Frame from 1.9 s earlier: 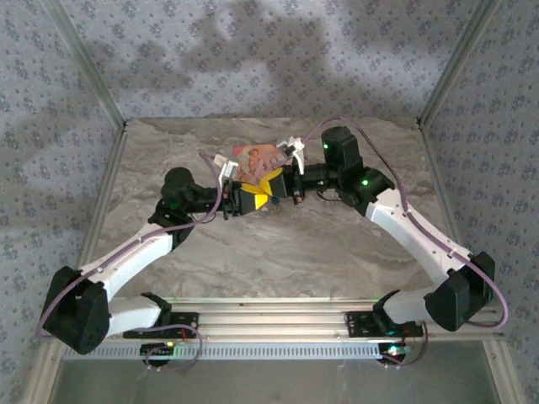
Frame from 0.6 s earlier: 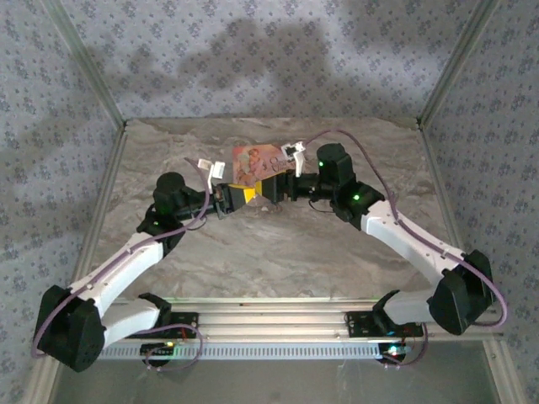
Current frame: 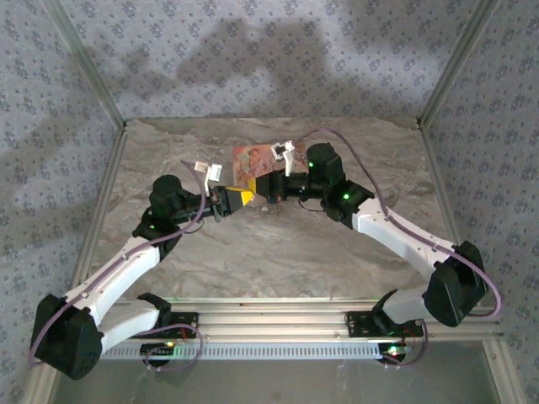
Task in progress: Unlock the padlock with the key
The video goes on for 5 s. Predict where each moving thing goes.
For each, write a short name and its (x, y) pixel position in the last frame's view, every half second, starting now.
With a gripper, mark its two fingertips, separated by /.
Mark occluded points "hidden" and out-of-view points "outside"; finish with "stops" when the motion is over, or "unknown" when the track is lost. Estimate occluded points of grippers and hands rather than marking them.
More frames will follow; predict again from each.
robot's left gripper: (251, 194)/(251, 194) (242, 196)/(246, 200) (246, 195)/(248, 198) (247, 195)/(249, 198) (248, 196)/(249, 198) (249, 197)/(249, 198) (246, 198)/(247, 199) (246, 197)/(247, 199) (246, 198)/(246, 199) (243, 200)/(243, 200) (233, 219)/(233, 219)
robot's right gripper: (250, 183)/(250, 183) (248, 185)/(248, 185) (245, 190)/(245, 190) (245, 190)/(245, 190) (245, 189)/(245, 189) (247, 187)/(247, 187) (246, 188)/(246, 188) (245, 189)/(245, 189) (243, 191)/(243, 191) (245, 187)/(255, 182) (265, 197)/(282, 195)

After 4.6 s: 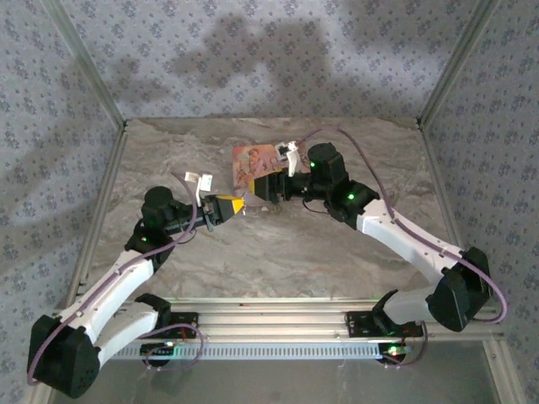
pink printed paper bag: (270, 173) (270, 173) (270, 173) (270, 173) (270, 173) (271, 171) (268, 176) (263, 181) (257, 181) stops
robot's left gripper: (241, 201)/(241, 202) (232, 224)/(232, 224) (229, 228)/(229, 228) (227, 232)/(227, 233) (226, 233)/(226, 234) (224, 235)/(225, 235) (232, 232)/(232, 232) (245, 222)/(245, 222) (246, 214)/(246, 214) (249, 214)/(250, 214) (248, 209)/(249, 209)
robot's right gripper: (250, 184)/(261, 180) (269, 200)/(286, 198) (266, 201)/(282, 200) (267, 199)/(281, 199) (268, 199)/(280, 198) (272, 197)/(277, 197) (268, 204)/(273, 204) (260, 207)/(264, 208) (256, 202)/(259, 204) stops

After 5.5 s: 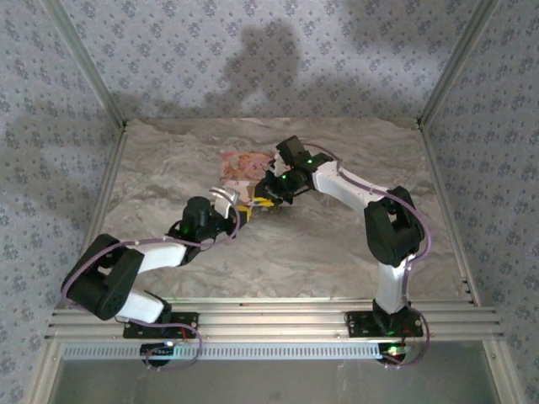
pink printed paper bag: (259, 178) (259, 178) (259, 178) (259, 178) (261, 178) (262, 178) (263, 179) (262, 183) (261, 187) (260, 190) (261, 191)
robot's left gripper: (249, 210)/(249, 211) (246, 208)/(247, 209) (248, 209)/(248, 209) (249, 209)/(249, 209) (251, 207)/(252, 207) (253, 207)/(253, 207) (254, 207)/(254, 207) (259, 222)/(259, 222) (253, 233)/(254, 233) stops
robot's right gripper: (255, 199)/(258, 201) (254, 199)/(258, 201) (254, 199)/(257, 201) (254, 199)/(257, 201) (255, 199)/(258, 201) (256, 200)/(259, 202) (257, 201)/(260, 203) (261, 214)/(264, 216) (250, 224)/(261, 228) (253, 227)/(270, 233) (251, 226)/(267, 233)

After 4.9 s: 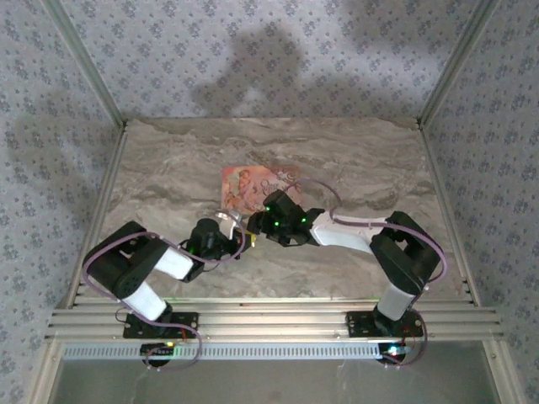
pink printed paper bag: (261, 191) (262, 193) (262, 192) (262, 192) (263, 193) (265, 194) (266, 194) (266, 194) (268, 194) stops
robot's left gripper: (253, 235)/(253, 235) (255, 237)/(255, 237) (255, 237)/(255, 237) (256, 237)/(256, 238) (257, 236)/(257, 237) (256, 235)/(256, 235) (257, 237)/(257, 237) (260, 238)/(261, 238) (261, 237)/(262, 237) (264, 238)/(264, 238) (264, 233)/(264, 233)
robot's right gripper: (252, 226)/(268, 233) (255, 225)/(269, 232) (256, 225)/(262, 228) (260, 227)/(263, 228) (255, 226)/(266, 232) (250, 227)/(265, 235) (257, 229)/(271, 238) (257, 227)/(270, 236) (261, 227)/(270, 234) (266, 229)/(277, 237) (281, 232)/(290, 238)

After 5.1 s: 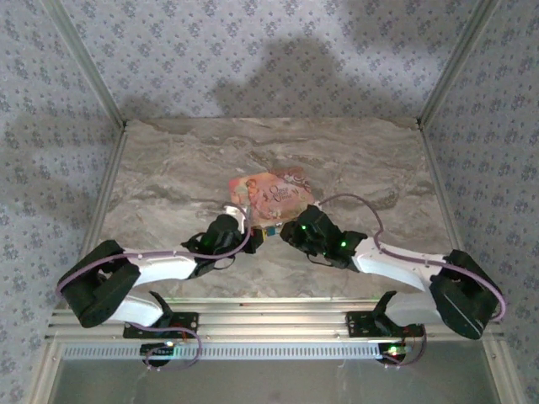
pink printed paper bag: (271, 196) (269, 195) (270, 195) (270, 195) (270, 195) (270, 195) (271, 194) (277, 197) (276, 202) (283, 204) (284, 205)
robot's left gripper: (263, 233)/(263, 233) (259, 234)/(260, 233) (261, 237)/(262, 237) (265, 237)/(265, 236) (266, 236)/(266, 236) (267, 236)/(267, 235) (268, 238)/(268, 238) (246, 239)/(255, 234) (239, 237)/(248, 233) (226, 229)/(236, 226) (226, 230)/(236, 227)
robot's right gripper: (284, 232)/(291, 236) (283, 221)/(297, 216) (290, 236)/(302, 240) (276, 235)/(286, 241) (271, 234)/(279, 240) (269, 228)/(274, 234) (274, 231)/(274, 232) (287, 230)/(288, 230) (288, 243)/(288, 243) (294, 240)/(295, 240) (300, 240)/(300, 240)

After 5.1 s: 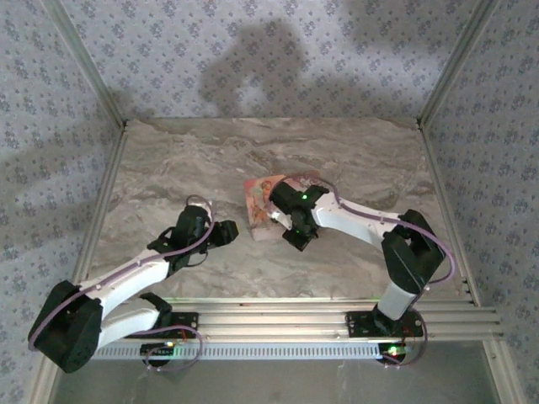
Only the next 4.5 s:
pink printed paper bag: (285, 205) (285, 207) (284, 205) (280, 202) (273, 199) (268, 195) (264, 189) stops
small blue padlock: hidden hidden hidden hidden hidden hidden (259, 228) (256, 229) (283, 207) hidden
robot's left gripper: (226, 230)/(236, 227) (229, 230)/(239, 228) (229, 231)/(239, 228) (227, 233)/(237, 230) (218, 230)/(228, 227) (206, 232)/(219, 228) (199, 235)/(213, 232) (194, 230)/(209, 226) (180, 227)/(208, 220) (187, 211)/(216, 206)
robot's right gripper: (300, 240)/(300, 240) (299, 238)/(299, 237) (298, 234)/(298, 234) (290, 229)/(290, 229) (276, 226)/(276, 225) (262, 222)/(262, 222) (259, 219)/(259, 219) (251, 216)/(251, 216) (274, 197)/(274, 196) (356, 194)/(356, 194)

